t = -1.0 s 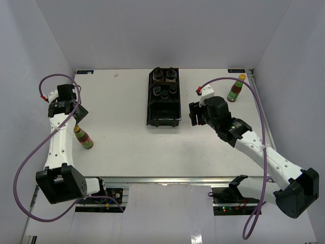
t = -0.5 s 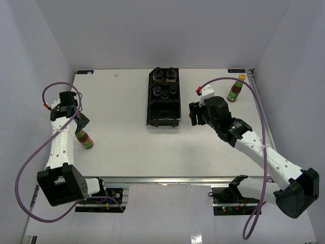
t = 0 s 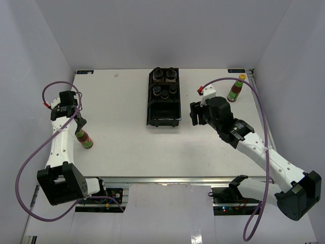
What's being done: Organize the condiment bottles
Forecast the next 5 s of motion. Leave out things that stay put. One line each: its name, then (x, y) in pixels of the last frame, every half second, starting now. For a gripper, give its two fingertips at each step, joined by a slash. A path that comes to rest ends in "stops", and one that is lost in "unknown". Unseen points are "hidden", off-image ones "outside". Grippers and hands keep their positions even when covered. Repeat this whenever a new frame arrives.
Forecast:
yellow-capped sauce bottle: (84, 138) (88, 134) (112, 118) (141, 98) (151, 99) (154, 103) (157, 107) stops
robot's left gripper: (74, 133)/(79, 128) (79, 130)/(84, 125) (103, 111)/(110, 108) (135, 83)/(143, 82) (146, 91)/(154, 91) (152, 99)/(158, 99) (149, 98)/(164, 99) (140, 87)/(157, 87) (121, 115)/(139, 114) (124, 121)/(141, 121) (123, 120)/(140, 120)
robot's right gripper: (191, 114)/(202, 109) (191, 114)/(203, 109) (191, 113)/(203, 109) (193, 112)/(205, 108) (194, 111)/(206, 108) (195, 111)/(208, 107) (196, 110)/(208, 106) (212, 77)/(226, 77) (235, 70)/(248, 72) (241, 74)/(252, 77) (237, 80)/(248, 81)

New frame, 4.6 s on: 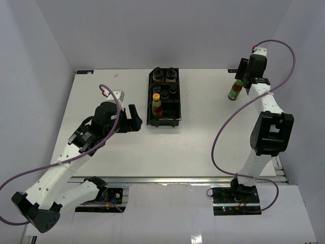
yellow-capped sauce bottle: (237, 88) (237, 88) (237, 88) (224, 90) (204, 95) (178, 104) (172, 104) (170, 105) (171, 107) stops
robot's left gripper: (124, 121)/(141, 121) (123, 120)/(140, 119) (123, 120)/(140, 119) (123, 120)/(140, 119) (125, 119)/(142, 118) (130, 117)/(146, 116) (129, 117)/(146, 115) (129, 117)/(145, 115) (128, 117)/(145, 115) (128, 117)/(144, 115) (127, 109)/(145, 107)
robot's right gripper: (240, 74)/(252, 76) (237, 79)/(248, 81) (238, 79)/(245, 80) (233, 83)/(240, 83) (204, 85)/(211, 83) (174, 95)/(180, 92) (167, 96)/(173, 92) (164, 98)/(170, 94) (166, 105)/(172, 101) (164, 101)/(172, 96) (164, 88)/(179, 80)

